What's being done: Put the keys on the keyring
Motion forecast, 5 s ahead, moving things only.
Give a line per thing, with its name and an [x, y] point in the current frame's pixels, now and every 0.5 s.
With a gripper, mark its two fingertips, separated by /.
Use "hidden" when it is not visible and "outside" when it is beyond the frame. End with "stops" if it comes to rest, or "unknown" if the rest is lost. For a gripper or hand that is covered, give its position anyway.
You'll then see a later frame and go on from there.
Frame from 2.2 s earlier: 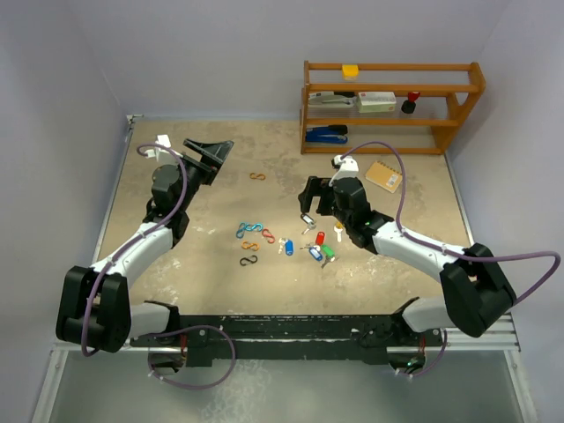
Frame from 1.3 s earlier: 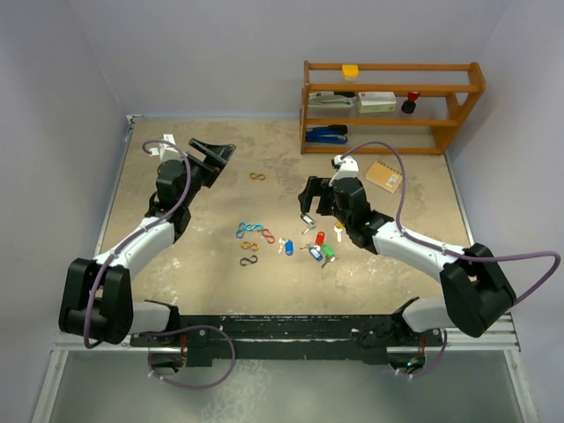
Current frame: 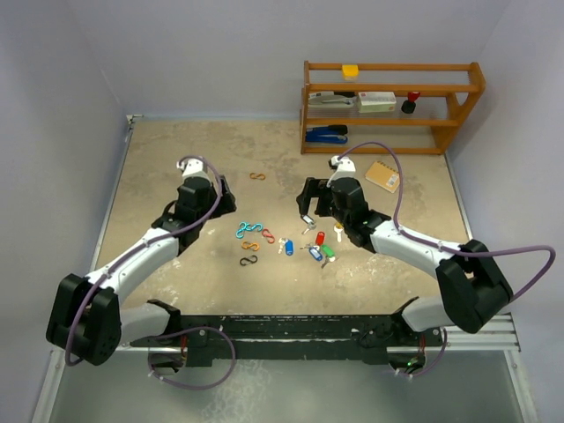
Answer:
robot's left gripper: [209, 203]/[233, 198] [214, 216]/[238, 212] [220, 223]/[244, 222] [225, 229]/[250, 229] [243, 240]/[269, 241] [253, 262]/[280, 264] [246, 267]/[274, 267] [247, 269]/[276, 268] [249, 261]/[277, 259] [248, 250]/[276, 248] [252, 237]/[279, 234]

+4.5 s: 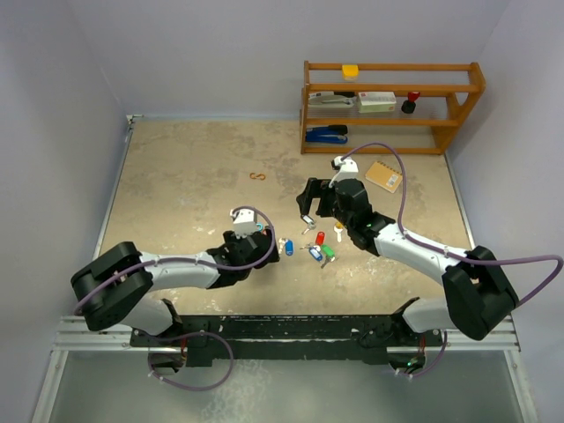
robot's left gripper: [248, 250]/[276, 247] [251, 236]/[278, 233] [260, 220]/[286, 218] [262, 213]/[287, 209] [242, 215]/[269, 211] [238, 213]/[265, 210] [239, 212]/[265, 210] [241, 212]/[268, 211] [245, 214]/[272, 214] [243, 217]/[271, 217] [240, 220]/[267, 221]

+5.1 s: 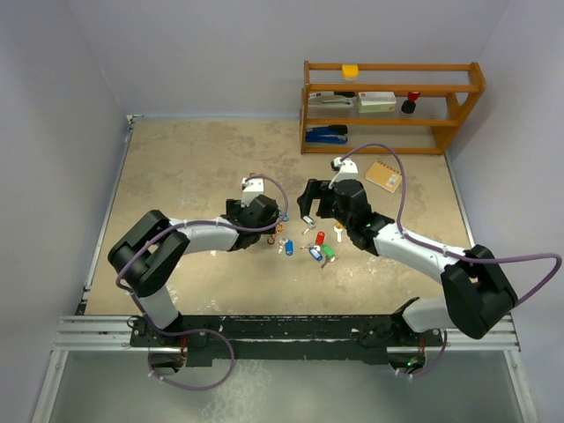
blue S-shaped clip: [282, 215] hidden hidden hidden hidden hidden hidden [247, 201] [247, 201] hidden hidden
robot's left gripper: [238, 221]/[266, 221] [253, 200]/[283, 201] [288, 209]/[315, 214] [298, 218]/[324, 223] [295, 223]/[322, 228] [287, 217]/[313, 220] [264, 204]/[290, 202] [249, 201]/[276, 198] [244, 187]/[272, 183] [233, 210]/[261, 207] [233, 209]/[260, 204]
robot's right gripper: [299, 199]/[326, 198] [313, 194]/[341, 195] [338, 184]/[366, 190] [341, 185]/[370, 191] [341, 185]/[370, 191] [340, 186]/[369, 192] [339, 187]/[367, 193] stops

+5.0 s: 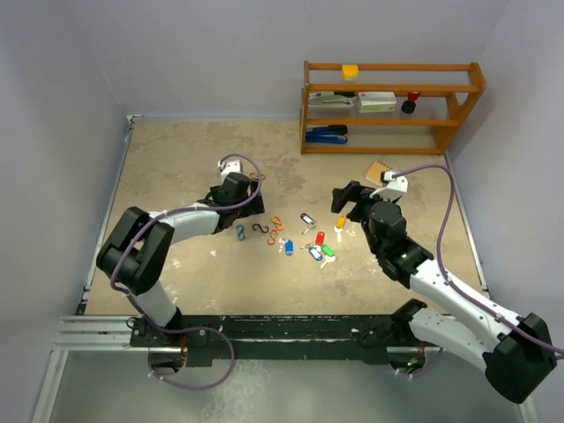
key with blue tag: [286, 247] [286, 247] [286, 247] [286, 247] [286, 247] [286, 247] [286, 247] [286, 247] [287, 245] [290, 228] [294, 222]
robot's left gripper: [233, 209]/[260, 204] [236, 204]/[263, 199] [239, 197]/[265, 191] [243, 193]/[269, 188] [224, 184]/[252, 176] [219, 190]/[246, 182] [216, 191]/[243, 183] [215, 191]/[242, 182] [214, 192]/[241, 184] [225, 188]/[251, 180] [234, 201]/[260, 197]
robot's right gripper: [335, 189]/[364, 194] [318, 196]/[347, 199] [308, 204]/[337, 203] [295, 216]/[315, 208] [288, 231]/[297, 224] [283, 242]/[290, 236] [285, 239]/[289, 234] [284, 238]/[287, 235] [286, 235]/[286, 235] [288, 217]/[288, 217] [293, 213]/[293, 213]

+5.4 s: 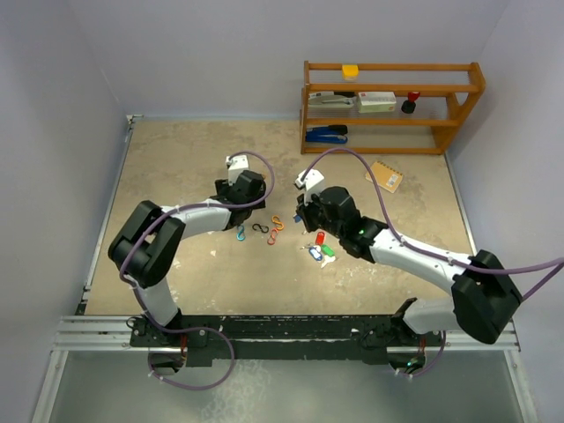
blue S-shaped clip: hidden hidden hidden hidden hidden hidden [279, 197] [286, 203] [291, 209] [294, 212] [294, 212]
robot's left gripper: [230, 200]/[255, 197] [233, 202]/[255, 199] [239, 199]/[256, 198] [239, 199]/[254, 197] [245, 198]/[247, 198] [246, 196]/[247, 196] [268, 194]/[270, 194] [285, 204]/[287, 205] [291, 211]/[293, 211] [293, 214]/[294, 214] [293, 215]/[294, 215]

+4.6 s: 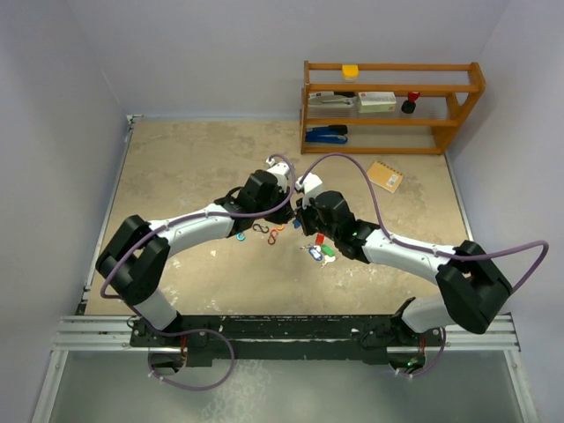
key with blue tag: [297, 223] [297, 223] [296, 223] [297, 223] [299, 223] [302, 224] [304, 221] [304, 218] hidden hidden [347, 186]
blue S-shaped clip: [294, 212] [294, 212] [294, 212] [293, 212] [295, 215] [296, 216] [300, 216] [303, 216] hidden [347, 186] [341, 189]
robot's left gripper: [292, 214]/[294, 215] [293, 215]/[295, 216] [292, 217]/[293, 218] [291, 217]/[293, 217] [292, 219]/[293, 219] [293, 221]/[294, 221] [284, 216]/[300, 223] [250, 195]/[274, 196] [236, 192]/[261, 189] stops
robot's right gripper: [296, 215]/[296, 215] [296, 216]/[296, 216] [297, 215]/[297, 215] [297, 214]/[297, 214] [297, 214]/[297, 214] [299, 213]/[299, 213] [301, 210]/[301, 210] [308, 206]/[308, 206] [351, 190]/[351, 190] [349, 173]/[349, 173] [342, 171]/[349, 171]

